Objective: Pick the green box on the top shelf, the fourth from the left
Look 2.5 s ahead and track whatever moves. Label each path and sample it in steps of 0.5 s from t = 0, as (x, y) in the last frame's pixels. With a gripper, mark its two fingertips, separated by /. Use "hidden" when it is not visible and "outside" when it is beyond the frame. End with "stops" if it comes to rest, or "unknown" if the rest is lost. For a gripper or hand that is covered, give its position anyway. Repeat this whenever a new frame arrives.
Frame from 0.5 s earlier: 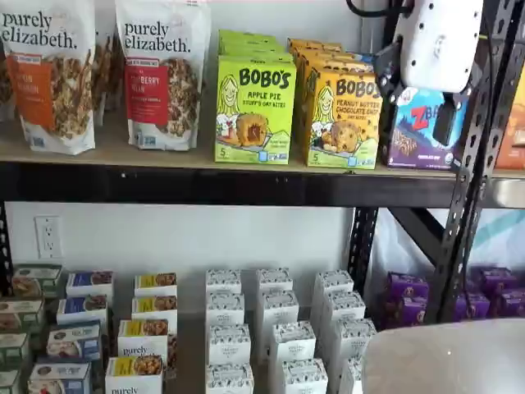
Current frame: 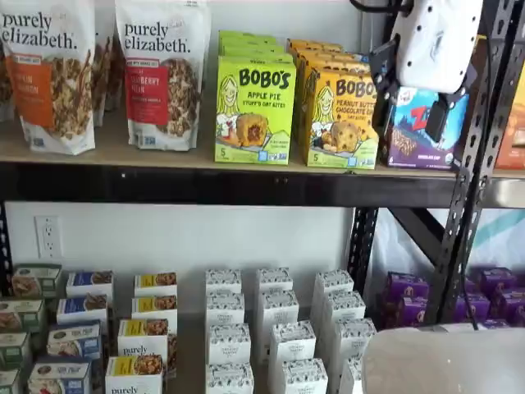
white gripper with black fingers: (378, 135)/(435, 141) (370, 132)/(422, 140) (346, 114)/(399, 123) (308, 94)/(362, 102) (285, 81)/(337, 92) (276, 72)/(326, 84)

